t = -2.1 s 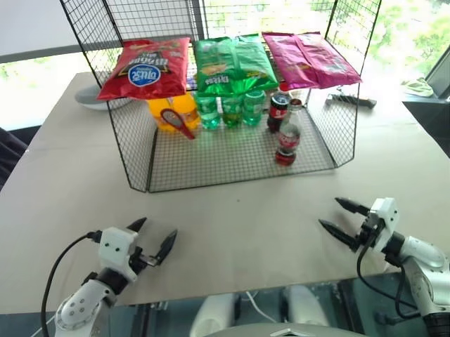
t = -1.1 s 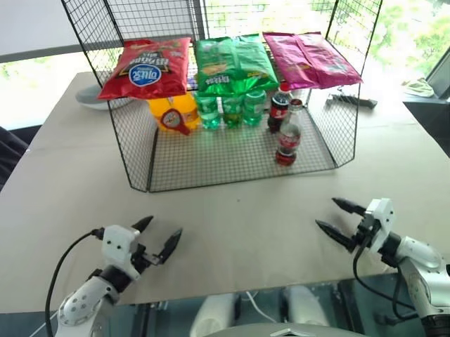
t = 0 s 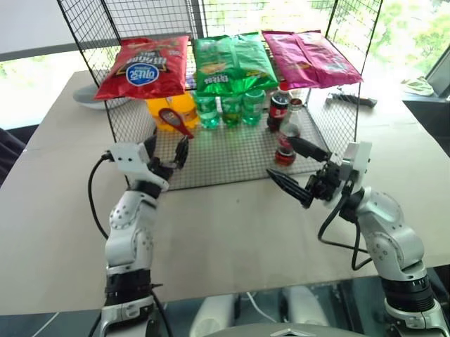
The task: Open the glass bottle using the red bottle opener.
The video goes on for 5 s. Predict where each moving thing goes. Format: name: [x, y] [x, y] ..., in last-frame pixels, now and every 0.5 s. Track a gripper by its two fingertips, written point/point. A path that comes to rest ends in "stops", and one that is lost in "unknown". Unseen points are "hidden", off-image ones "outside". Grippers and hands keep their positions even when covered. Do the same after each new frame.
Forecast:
red bottle opener: [174, 121] [174, 121] [178, 122] [190, 126] [216, 141] [233, 152] [250, 164] [282, 149] [321, 130] [354, 115] [356, 115]
left gripper: [155, 133]/[187, 136] [163, 126]/[182, 124] [173, 123]/[182, 119] [187, 126]/[192, 123] [215, 141]/[219, 138] [235, 154]/[238, 152] [254, 168]/[257, 165] [264, 153]/[272, 157] [275, 134]/[290, 147] [286, 120]/[305, 140] [291, 123]/[308, 137]
right gripper: [287, 138]/[266, 168] [286, 138]/[265, 169] [286, 138]/[264, 170] [284, 140]/[263, 169] [278, 150]/[260, 171] [263, 166]/[253, 179] [249, 183]/[246, 186] [279, 165]/[275, 168] [317, 144]/[310, 146] [347, 127]/[338, 128] [349, 126]/[339, 128]

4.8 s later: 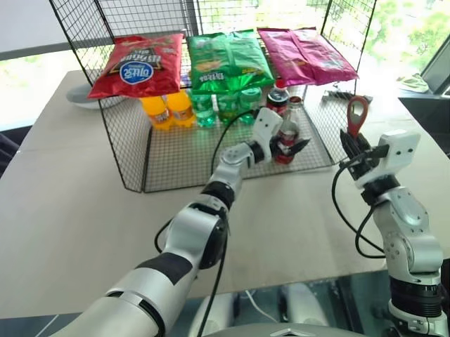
red bottle opener: [356, 116] [354, 113] [349, 107] [337, 105] [332, 105] [327, 105] [324, 105] [322, 105] [317, 106] [294, 117] [267, 135]
glass cola bottle: [288, 134] [285, 131] [243, 162] [240, 173] stops
metal bottle cap: [295, 100] [290, 96] [243, 129] [240, 141] [240, 143] [240, 145] [240, 145] [240, 145] [244, 144] stops
left gripper: [290, 121]/[310, 139] [291, 125]/[304, 135] [247, 156]/[263, 169] [245, 164]/[261, 178] [242, 153]/[262, 174] [239, 142]/[263, 170] [238, 145]/[260, 167] [238, 148]/[257, 165] [240, 147]/[256, 160] [240, 146]/[254, 157] [238, 147]/[252, 157]
right gripper: [349, 127]/[340, 129] [347, 124]/[338, 126] [342, 117]/[334, 119] [330, 116]/[322, 117] [326, 116]/[318, 117] [322, 116]/[314, 117] [320, 115]/[311, 117] [318, 115]/[309, 117] [313, 117]/[306, 119] [295, 125]/[289, 128] [272, 133]/[268, 139]

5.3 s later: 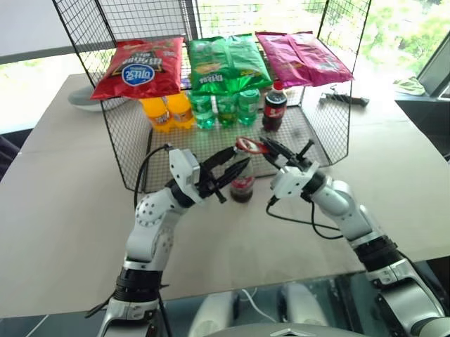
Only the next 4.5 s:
red bottle opener: [252, 146] [249, 145] [249, 144] [249, 141] [252, 132] [256, 121] [260, 121] [273, 126] [289, 154] [292, 187]
metal bottle cap: [243, 144] [241, 144] [241, 144] [243, 143] [238, 158] [222, 192] stops
left gripper: [236, 147]/[250, 158] [235, 147]/[249, 157] [234, 147]/[248, 157] [236, 146]/[251, 156] [239, 146]/[254, 155] [235, 146]/[250, 158] [231, 149]/[252, 169] [226, 161]/[247, 186] [201, 188]/[223, 212] [168, 209]/[193, 229]
right gripper: [260, 137]/[258, 145] [257, 134]/[256, 141] [255, 131]/[256, 138] [254, 125]/[257, 132] [257, 115]/[259, 123] [262, 107]/[262, 115] [266, 111]/[265, 119] [278, 124]/[273, 130] [291, 160]/[285, 164] [292, 197]/[288, 199]

